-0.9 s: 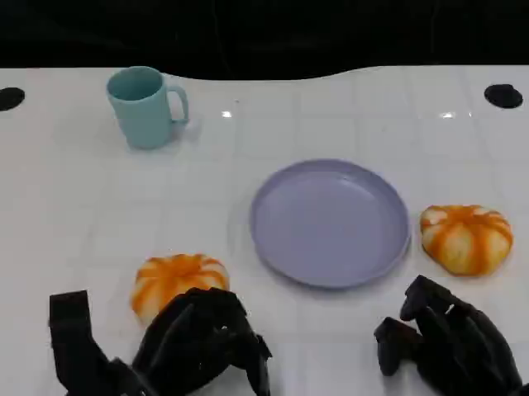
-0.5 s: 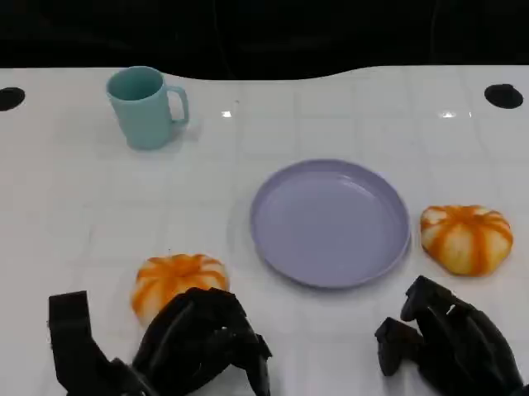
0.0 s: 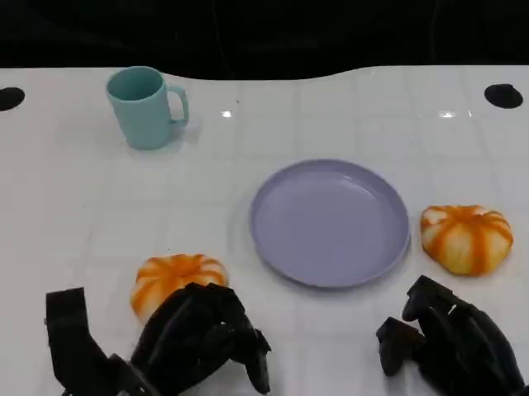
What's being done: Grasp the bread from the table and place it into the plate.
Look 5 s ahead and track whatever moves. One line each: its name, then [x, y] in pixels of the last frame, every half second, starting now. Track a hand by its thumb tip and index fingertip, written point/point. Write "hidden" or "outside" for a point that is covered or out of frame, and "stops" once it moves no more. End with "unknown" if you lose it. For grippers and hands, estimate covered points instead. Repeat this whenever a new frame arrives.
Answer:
orange striped bread bun: [180, 294] [180, 294] [180, 294] [180, 294] [180, 294] [180, 294] [180, 290] [179, 286] [176, 282] [174, 281] [187, 253]
left black robot hand: [264, 390]/[267, 349] [252, 337]/[252, 288] [214, 330]/[246, 244] [185, 329]/[217, 198] [174, 336]/[220, 234] [171, 332]/[205, 264] [170, 330]/[206, 259] [168, 328]/[207, 255] [184, 314]/[205, 264] [186, 308]/[202, 268] [196, 275]/[210, 237]

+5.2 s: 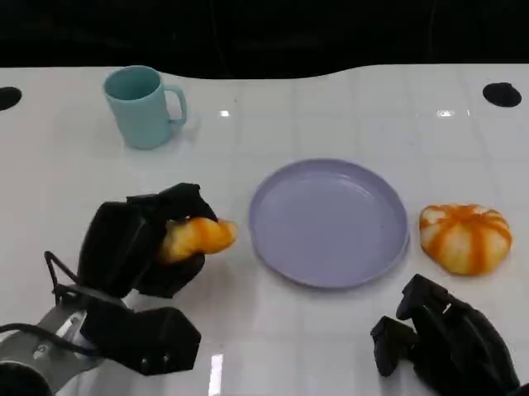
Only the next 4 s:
orange striped bread bun: [193, 238] [256, 192] [317, 181] [333, 210] [340, 236] stops
left black robot hand: [201, 259]/[215, 221] [264, 213]/[277, 176] [326, 206]/[339, 165] [328, 228]/[355, 169] [306, 249]/[344, 178] [291, 276]/[308, 220] [277, 304]/[272, 262] [267, 370]/[257, 323] [260, 389]/[250, 339]

